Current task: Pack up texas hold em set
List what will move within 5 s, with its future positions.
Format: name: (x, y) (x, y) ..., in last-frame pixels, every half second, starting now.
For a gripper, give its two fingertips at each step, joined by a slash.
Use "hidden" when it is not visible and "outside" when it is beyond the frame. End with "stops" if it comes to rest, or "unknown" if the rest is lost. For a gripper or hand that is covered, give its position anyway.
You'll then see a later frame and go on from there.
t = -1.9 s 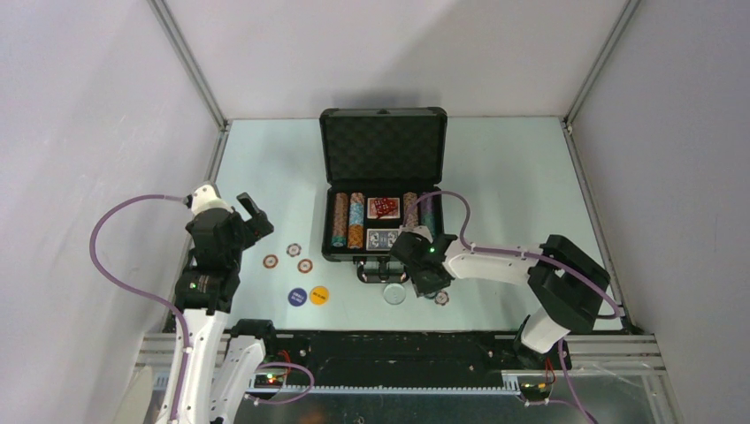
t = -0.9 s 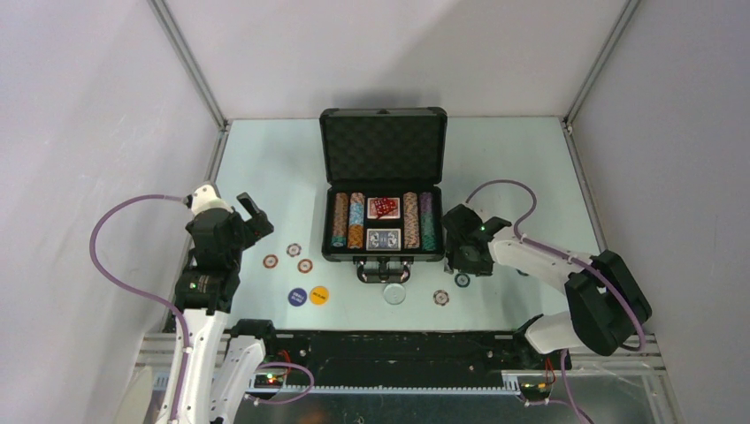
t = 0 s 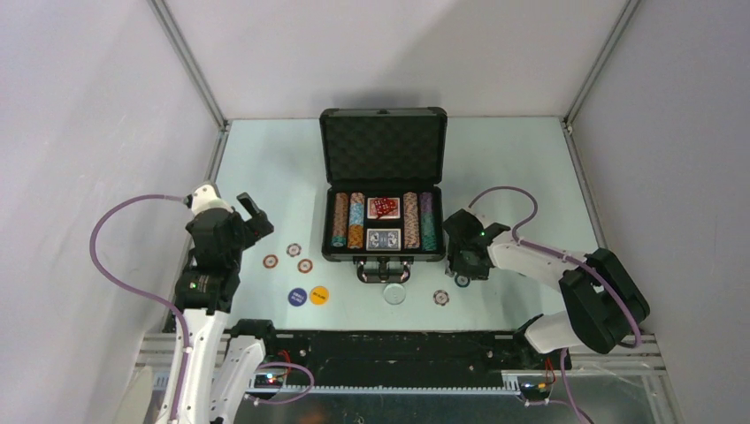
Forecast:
dark poker chip: (462, 280) (462, 280) (462, 280) (462, 280) (462, 280) (462, 280) (462, 280) (467, 279) (472, 267) stops
robot's right gripper: (452, 274)/(471, 277) (452, 275)/(471, 278) (451, 275)/(470, 277) (451, 275)/(472, 277) (451, 281)/(469, 283) (452, 278)/(472, 282) (457, 276)/(470, 279) (461, 277)/(473, 280) (470, 264)/(482, 267) stops

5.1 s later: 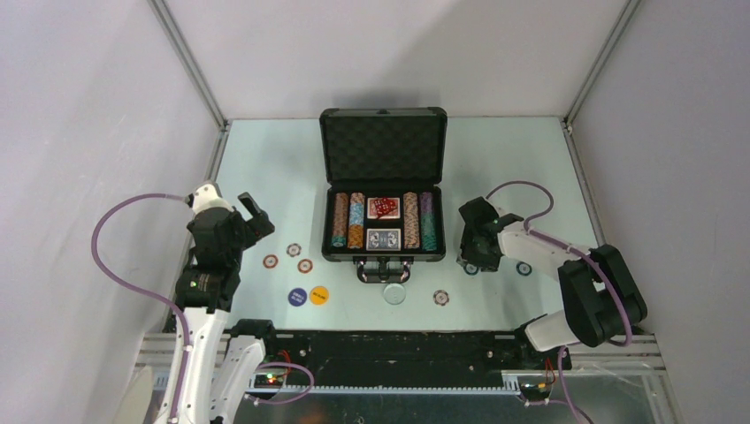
dark poker chip: (524, 268) (524, 268) (524, 268) (524, 268) (521, 268) (516, 269) (517, 271) (517, 271) (517, 271) (509, 268) (497, 266)
robot's right gripper: (464, 264)/(482, 268) (490, 246)/(508, 256) (533, 247)/(548, 267) (526, 253)/(540, 273) (516, 247)/(531, 265) (498, 243)/(515, 259) (515, 253)/(530, 268) (526, 262)/(533, 269) (523, 266)/(527, 270) (514, 265)/(518, 269) (498, 267)/(502, 271)

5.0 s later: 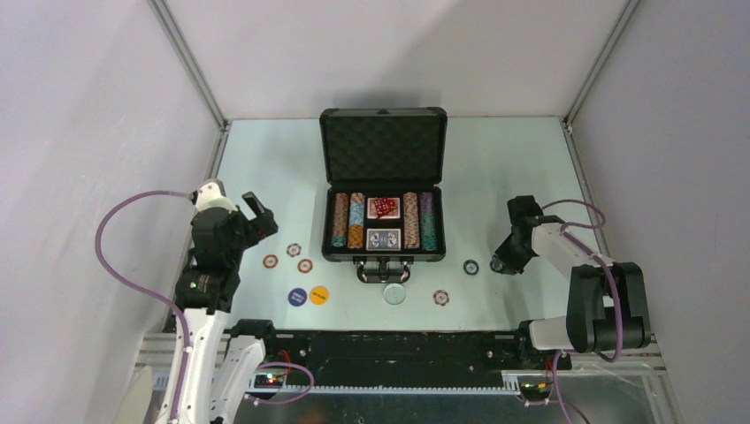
dark poker chip: (497, 266) (497, 266) (497, 266) (496, 267) (493, 275) (483, 276) (481, 276) (480, 276) (480, 276) (478, 277) (470, 278)
robot's right gripper: (498, 267)/(502, 271) (511, 260)/(516, 265) (508, 257)/(514, 262) (500, 257)/(506, 262) (496, 266)/(502, 271) (477, 280)/(483, 285) (485, 267)/(491, 272) (495, 264)/(501, 269) (485, 263)/(491, 267) (482, 271)/(488, 275) (472, 280)/(478, 283)

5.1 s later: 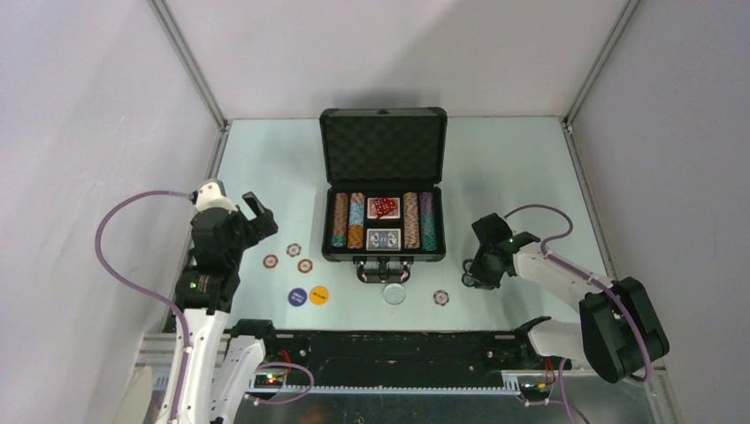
robot's right gripper: (469, 282)/(475, 285) (470, 283)/(476, 287) (490, 279)/(497, 283) (480, 275)/(487, 278) (465, 275)/(472, 277) (460, 270)/(477, 276) (454, 279)/(473, 284) (451, 280)/(471, 284) stops

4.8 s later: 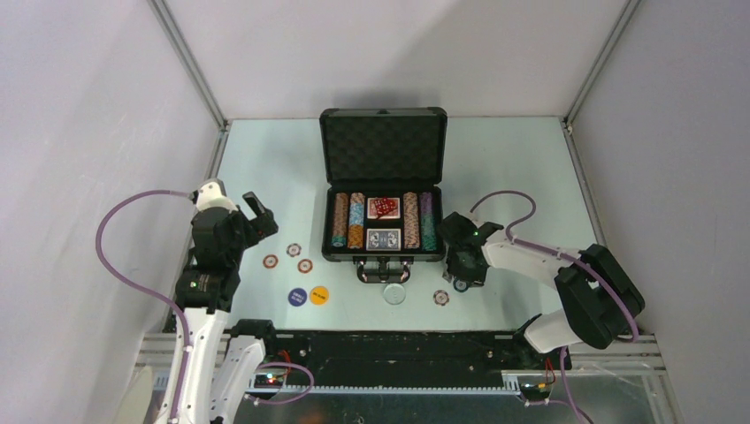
dark poker chip: (461, 285) (458, 283) (465, 279) (479, 280) (493, 281) (493, 281) (487, 283) (467, 283) (455, 281) stops
robot's right gripper: (451, 281)/(469, 285) (454, 282)/(466, 285) (459, 272)/(471, 276) (467, 258)/(482, 263) (499, 270)/(509, 277) (499, 272)/(507, 277) (489, 273)/(498, 279) (465, 281)/(473, 286) (449, 283)/(458, 287) (446, 269)/(467, 276) (445, 274)/(466, 279)

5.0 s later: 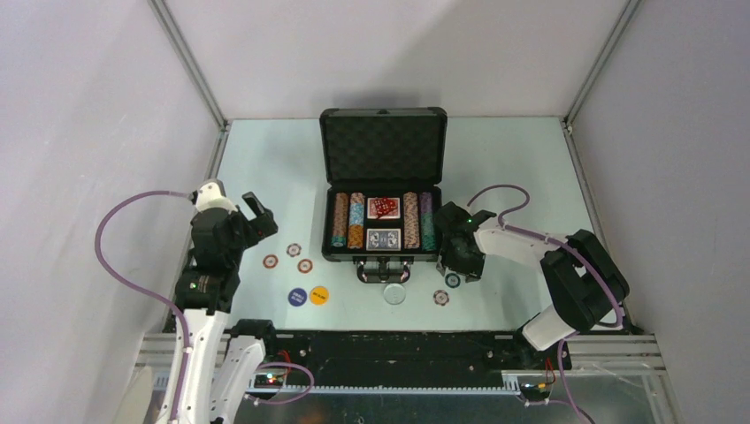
robot's right gripper: (445, 274)/(466, 279) (445, 274)/(465, 279) (443, 277)/(462, 282) (441, 277)/(460, 282) (442, 278)/(460, 282) (443, 277)/(456, 280) (447, 275)/(460, 277) (455, 271)/(468, 274) (458, 266)/(472, 270) (459, 264)/(477, 268) (451, 266)/(470, 271)

